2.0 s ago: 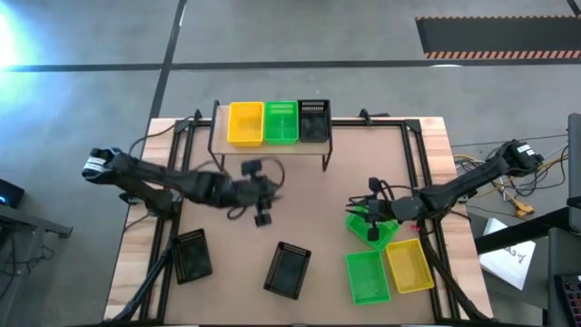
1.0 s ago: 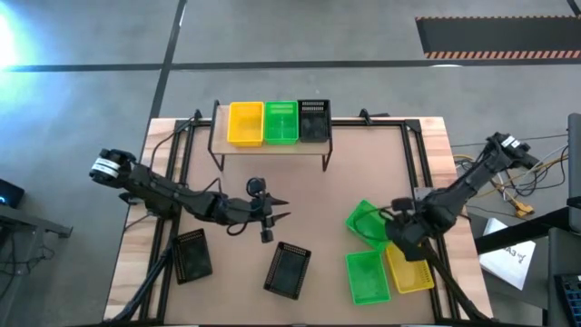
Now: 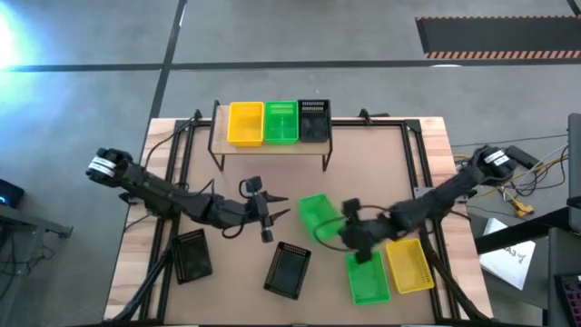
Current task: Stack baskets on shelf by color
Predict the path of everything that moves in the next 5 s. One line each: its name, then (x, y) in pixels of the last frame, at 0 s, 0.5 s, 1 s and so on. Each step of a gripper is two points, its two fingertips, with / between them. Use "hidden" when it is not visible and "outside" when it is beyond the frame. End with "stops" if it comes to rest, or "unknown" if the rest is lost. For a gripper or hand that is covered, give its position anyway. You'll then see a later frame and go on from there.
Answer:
green plastic basket: (320, 217) (291, 204) (286, 202) (286, 202) (286, 201) (286, 202) (286, 186) (282, 139) (280, 112) (281, 119) (281, 123)
robot's left gripper: (288, 199)/(290, 207) (286, 203)/(287, 212) (290, 208)/(292, 215) (301, 221)/(302, 229) (295, 214)/(300, 227) (296, 216)/(296, 216) (290, 213)/(290, 213) (282, 140)/(282, 140) (281, 131)/(281, 131) (281, 130)/(281, 132) (279, 122)/(280, 129)
robot's right gripper: (336, 232)/(336, 232) (293, 213)/(293, 208) (326, 215)/(326, 208) (339, 207)/(340, 202) (338, 208)/(338, 204) stops

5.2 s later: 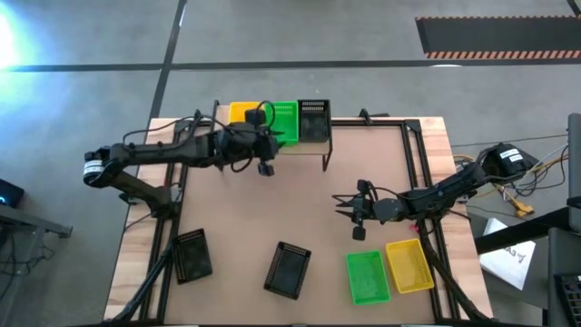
black plastic basket: (288, 270) (288, 270) (288, 270) (288, 270) (288, 270) (275, 273) (266, 276) (264, 276) (271, 267) (280, 256) (290, 233)
robot's left gripper: (283, 131)/(284, 139) (282, 133)/(284, 140) (274, 124)/(277, 130) (277, 211)/(277, 217) (270, 255)/(270, 259) (273, 249)/(274, 253) (277, 232)/(278, 236) (264, 243)/(265, 248) (262, 236)/(264, 240) (260, 233)/(261, 237) (258, 229)/(260, 233)
robot's right gripper: (334, 209)/(335, 206) (334, 209)/(335, 206) (334, 209)/(335, 206) (334, 217)/(334, 214) (314, 235)/(313, 227) (293, 254)/(292, 241) (294, 261)/(289, 251) (297, 275)/(290, 272) (293, 275)/(286, 273) (284, 274)/(279, 272) (314, 251)/(314, 251)

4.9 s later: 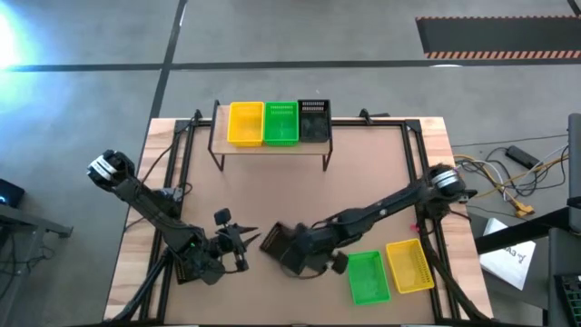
black plastic basket: (287, 247) (302, 178) (317, 109) (315, 118) (314, 120) stops
robot's left gripper: (258, 229)/(260, 233) (261, 223)/(263, 227) (266, 218)/(268, 222) stops
robot's right gripper: (305, 258)/(305, 258) (331, 175)/(331, 175) (321, 126)/(321, 126) (318, 134)/(318, 133) (320, 129)/(321, 121) (313, 125)/(314, 122) (317, 132)/(317, 130) (314, 134)/(315, 132) (304, 121)/(305, 119) (276, 124)/(276, 122) (263, 123)/(264, 122)

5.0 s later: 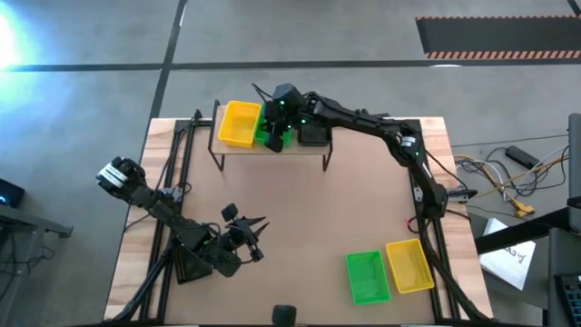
green plastic basket: (368, 277) (368, 277) (368, 277) (368, 277) (368, 277) (368, 277) (368, 277) (367, 276) (363, 272) (360, 267) (330, 238)
robot's left gripper: (266, 218)/(269, 222) (266, 216)/(268, 219) (261, 157)/(261, 157) (213, 120)/(213, 120) (229, 123)/(229, 123) (231, 122)/(231, 122) (259, 192)/(259, 192) (292, 224)/(292, 224) (298, 207)/(298, 207) (298, 207)/(298, 207) (292, 208)/(292, 208)
robot's right gripper: (263, 123)/(264, 122) (307, 130)/(307, 128) (336, 176)/(336, 174) (347, 187)/(348, 185) (345, 187)/(345, 185) (345, 187)/(346, 185) (348, 199)/(349, 197) (372, 263)/(371, 260) (378, 297)/(377, 291) (379, 311)/(375, 301) (347, 257)/(347, 257)

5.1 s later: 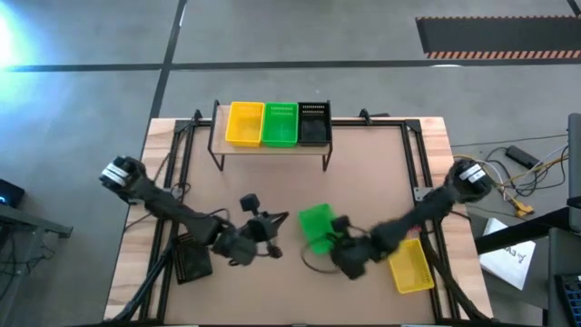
green plastic basket: (320, 229) (290, 207) (290, 206) (289, 206) (288, 205) (285, 204) (283, 196) (288, 137) (283, 118) (279, 113) (280, 121)
robot's left gripper: (288, 211)/(288, 211) (282, 218)/(282, 218) (297, 215)/(297, 215) (303, 210)/(307, 219) (299, 212)/(303, 220) (294, 225)/(294, 225) (283, 217)/(283, 218) (286, 161)/(286, 161) (281, 134)/(281, 134) (277, 130)/(277, 130) (277, 126)/(278, 133)
robot's right gripper: (332, 250)/(332, 250) (303, 222)/(303, 215) (345, 234)/(345, 228) (350, 230)/(350, 226) (348, 229)/(349, 226) stops

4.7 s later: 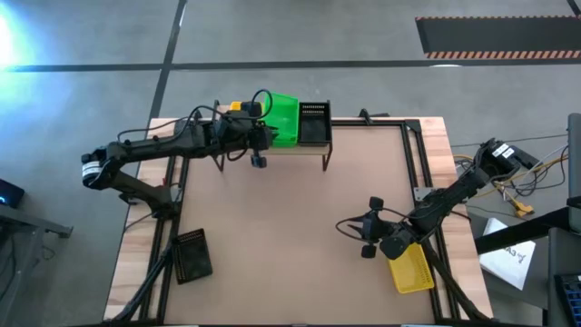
yellow plastic basket: (409, 265) (409, 265) (409, 265) (409, 265) (374, 255) (307, 236) (296, 233) (296, 232) (299, 227) (301, 223) (255, 129)
robot's left gripper: (277, 128)/(277, 131) (277, 127)/(278, 132) (286, 191)/(286, 192) (287, 232)/(287, 233) (289, 230)/(289, 231) (287, 222)/(287, 223) (280, 230)/(280, 231) (277, 238)/(273, 242) (281, 226)/(275, 228) (287, 236)/(287, 236) (252, 157)/(252, 157)
robot's right gripper: (347, 226)/(348, 223) (347, 226)/(348, 223) (349, 228)/(350, 223) (388, 273)/(389, 264) (394, 262)/(394, 260) (301, 227)/(301, 227) (343, 225)/(343, 225) (342, 234)/(342, 234) stops

